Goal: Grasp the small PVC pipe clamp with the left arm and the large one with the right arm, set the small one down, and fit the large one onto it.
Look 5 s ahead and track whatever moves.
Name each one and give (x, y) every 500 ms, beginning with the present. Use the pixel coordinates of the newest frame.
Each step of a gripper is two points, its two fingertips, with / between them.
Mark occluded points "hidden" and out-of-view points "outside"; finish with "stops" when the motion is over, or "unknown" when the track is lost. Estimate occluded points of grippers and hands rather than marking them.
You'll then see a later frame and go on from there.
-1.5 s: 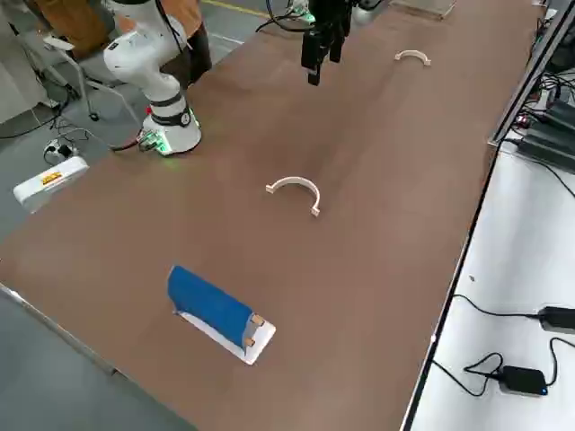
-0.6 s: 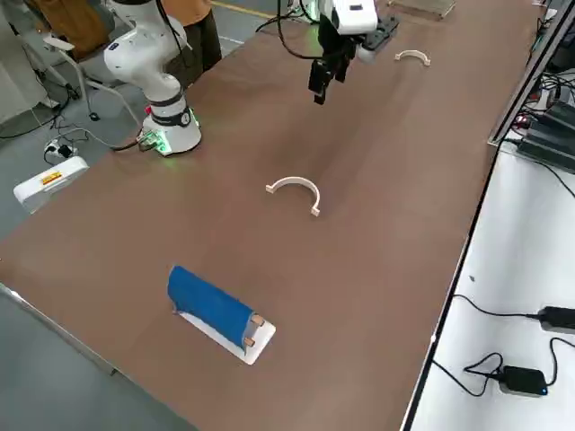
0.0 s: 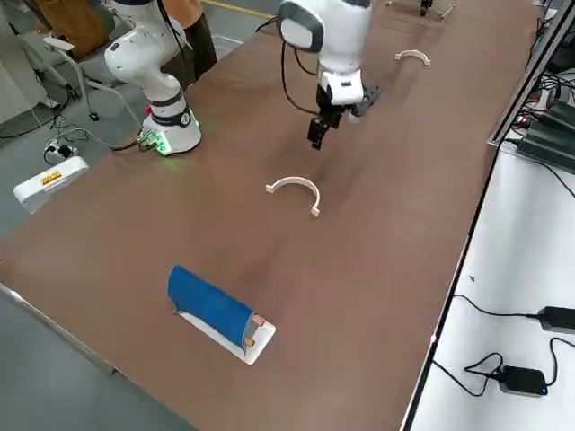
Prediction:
large white pipe clamp: (295, 193) (295, 193) (295, 193) (295, 193) (295, 193) (294, 193) (295, 187) (304, 155) (322, 128) (344, 104) (363, 84)
small white pipe clamp: (412, 57) (412, 57) (412, 57) (412, 57) (411, 57) (416, 52) (417, 50) (382, 75) (365, 92) (362, 102) (359, 110)
left gripper: (315, 149)/(334, 128) (310, 167)/(326, 149) (304, 185)/(318, 169) (301, 194)/(312, 182) (301, 190)/(307, 182) (301, 188)/(305, 182) (302, 181)/(307, 175) (314, 147)/(318, 141) (331, 119)/(336, 113) (353, 95)/(357, 89) (372, 76)/(376, 70)
right gripper: (422, 15)/(429, 7) (420, 31)/(426, 24) (417, 46)/(422, 40) (415, 56)/(419, 50) (413, 56)/(416, 50) (418, 51)/(421, 45) (419, 49)/(421, 43) (383, 72)/(386, 67) (368, 88)/(371, 83) (366, 98)/(369, 93) (365, 106)/(367, 101)

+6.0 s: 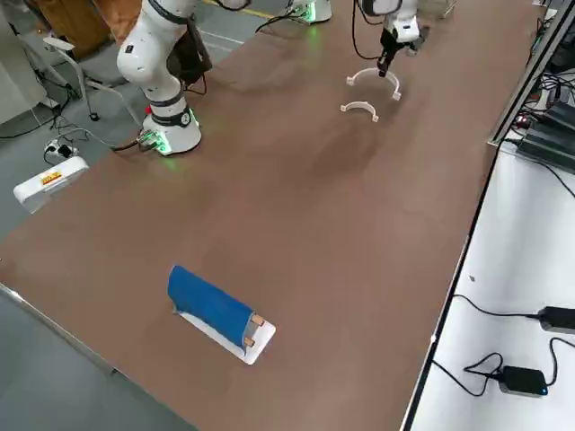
large white pipe clamp: (375, 82) (371, 88) (367, 94) (363, 100) (362, 102) (361, 104) stops
left gripper: (381, 76)/(385, 71) (377, 83)/(380, 78) (373, 89)/(376, 84) (369, 95)/(372, 91) (368, 98)/(371, 93) (367, 100)/(370, 95) (367, 101)/(370, 96) (371, 96)/(376, 90) (378, 86)/(386, 77) (380, 81)/(392, 69) (359, 92)/(379, 75)

